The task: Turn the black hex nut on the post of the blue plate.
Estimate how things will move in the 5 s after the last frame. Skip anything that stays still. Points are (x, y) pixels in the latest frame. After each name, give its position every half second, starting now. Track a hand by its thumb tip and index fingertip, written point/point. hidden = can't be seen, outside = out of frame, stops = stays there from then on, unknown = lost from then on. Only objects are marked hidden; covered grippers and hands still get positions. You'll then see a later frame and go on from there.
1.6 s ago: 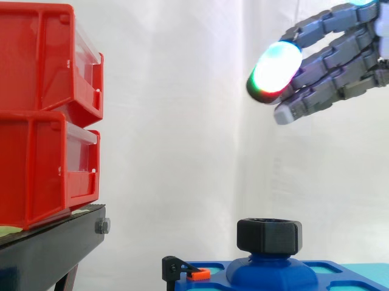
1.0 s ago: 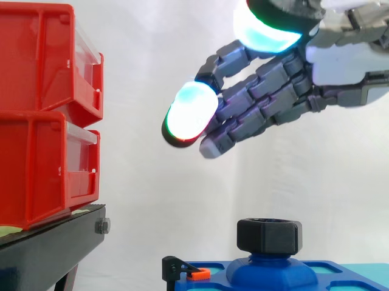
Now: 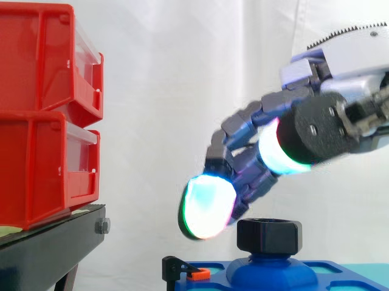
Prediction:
five-fingered robot hand: (263, 155)/(199, 234) (270, 176)/(207, 246) (278, 197)/(215, 258) (263, 188)/(209, 238) (264, 183)/(209, 233) (256, 165)/(197, 219) (257, 165)/(196, 221) (262, 173)/(201, 228) (263, 174)/(201, 229) (265, 175)/(201, 233) (273, 189)/(207, 245)

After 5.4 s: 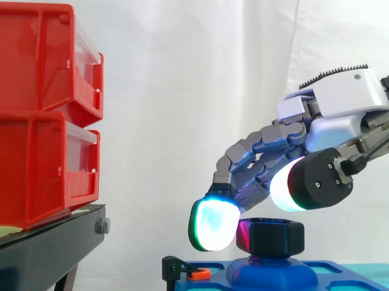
five-fingered robot hand: (274, 191)/(211, 247) (278, 192)/(216, 244) (282, 185)/(220, 235) (278, 178)/(216, 228) (271, 181)/(206, 232) (263, 184)/(197, 237) (270, 196)/(203, 249) (279, 207)/(212, 259) (285, 211)/(216, 260) (290, 204)/(217, 251) (283, 179)/(214, 228)

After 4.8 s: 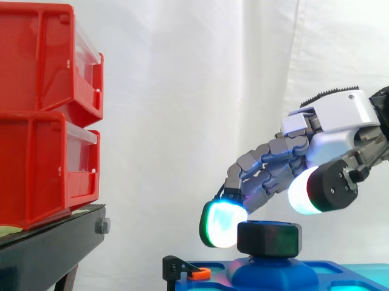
five-fingered robot hand: (292, 196)/(221, 243) (269, 154)/(204, 206) (256, 149)/(187, 206) (270, 184)/(196, 240) (305, 222)/(226, 275) (302, 214)/(224, 268) (299, 207)/(222, 259) (297, 199)/(219, 250) (298, 194)/(222, 242) (301, 189)/(230, 236) (285, 164)/(212, 217)

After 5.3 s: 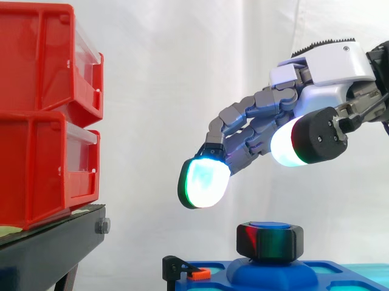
five-fingered robot hand: (274, 148)/(199, 204) (282, 167)/(205, 224) (290, 186)/(210, 243) (298, 199)/(219, 254) (304, 205)/(224, 258) (301, 200)/(222, 250) (305, 197)/(221, 244) (309, 194)/(222, 240) (317, 188)/(231, 235) (302, 149)/(227, 204) (289, 162)/(209, 215)

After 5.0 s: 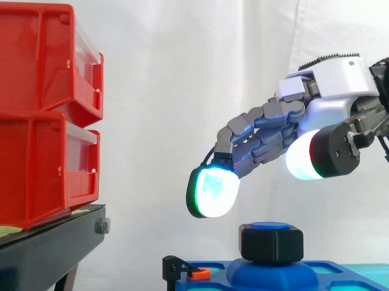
five-fingered robot hand: (289, 160)/(209, 213) (287, 179)/(205, 234) (293, 191)/(209, 249) (302, 204)/(219, 262) (303, 206)/(222, 263) (302, 201)/(220, 255) (301, 195)/(219, 248) (301, 191)/(219, 241) (303, 186)/(222, 235) (297, 177)/(217, 227) (289, 167)/(209, 218)

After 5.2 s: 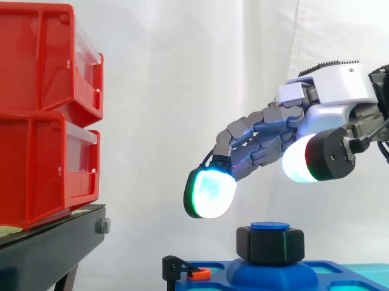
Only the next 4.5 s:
five-fingered robot hand: (286, 163)/(206, 214) (292, 178)/(207, 234) (304, 194)/(217, 252) (308, 197)/(221, 255) (309, 198)/(223, 255) (308, 193)/(222, 248) (310, 195)/(220, 243) (313, 198)/(219, 241) (313, 194)/(221, 236) (313, 188)/(224, 230)

